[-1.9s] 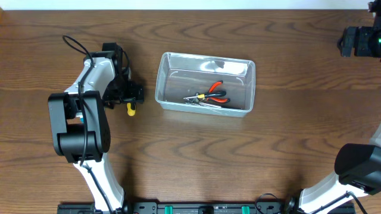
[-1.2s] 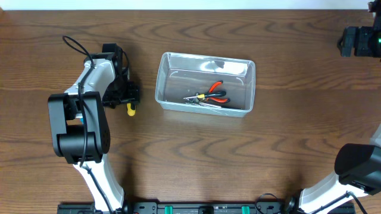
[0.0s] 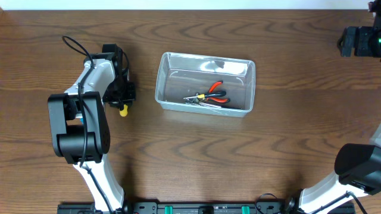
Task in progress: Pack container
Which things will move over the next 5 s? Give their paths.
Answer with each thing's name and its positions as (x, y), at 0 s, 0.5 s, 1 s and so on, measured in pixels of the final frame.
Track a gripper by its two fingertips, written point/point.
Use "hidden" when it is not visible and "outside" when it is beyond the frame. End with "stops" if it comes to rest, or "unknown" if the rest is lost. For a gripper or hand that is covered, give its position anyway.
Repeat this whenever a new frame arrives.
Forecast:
stubby yellow and black screwdriver: (123, 101) (123, 102) (124, 102) (118, 95) hidden hidden (190, 93) (188, 95) (186, 96) stops
robot's left gripper: (128, 99)/(134, 99) (129, 99)/(133, 99) (129, 100)/(133, 100) (123, 91)/(127, 90) (150, 57)/(155, 60) (194, 72)/(196, 76) (195, 86)/(197, 90) (188, 76)/(196, 94) (105, 61)/(137, 77) (60, 85)/(91, 83) (77, 96)/(103, 94)

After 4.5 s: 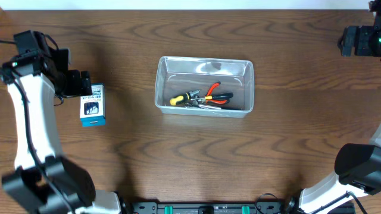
blue and white box: (92, 105) (92, 105) (92, 105) (92, 105) (92, 105) (92, 105) (92, 105) (92, 105) (92, 106) (89, 100) (151, 70)
robot's left gripper: (60, 85)/(91, 83) (77, 96)/(103, 94) (77, 93)/(103, 92) (82, 88)/(108, 88) (86, 92)/(111, 92) (86, 93)/(111, 93) (88, 93)/(109, 94) (90, 95)/(106, 95) (91, 97)/(107, 97) (88, 87)/(104, 88) (159, 49)/(173, 64)

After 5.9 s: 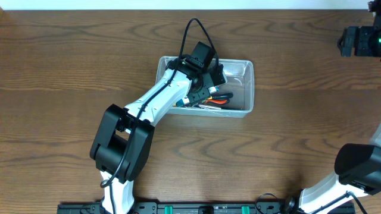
blue and white box: (197, 95) (195, 92) (192, 88) stops
robot's left gripper: (203, 76)/(208, 92) (201, 68)/(210, 94) (135, 35)/(163, 56) (82, 58)/(121, 68) (87, 126)/(124, 132) (90, 132)/(126, 137) (94, 133)/(129, 134) stops
robot's right gripper: (340, 43)/(377, 43) (340, 43)/(377, 43) (284, 36)/(317, 21) (284, 37)/(318, 25) (289, 93)/(326, 86) (281, 124)/(314, 119) (280, 129)/(313, 124) (282, 128)/(316, 123) (282, 123)/(320, 117) (277, 120)/(310, 118) (279, 119)/(312, 118)

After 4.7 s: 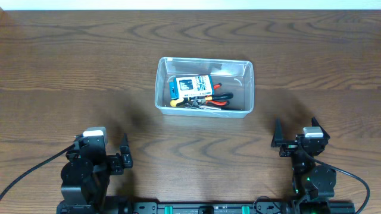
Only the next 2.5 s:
robot's left gripper: (94, 134)/(129, 134) (94, 134)/(129, 134) (97, 133)/(132, 135) (114, 119)/(148, 129) (126, 119)/(156, 130) (126, 119)/(156, 130)

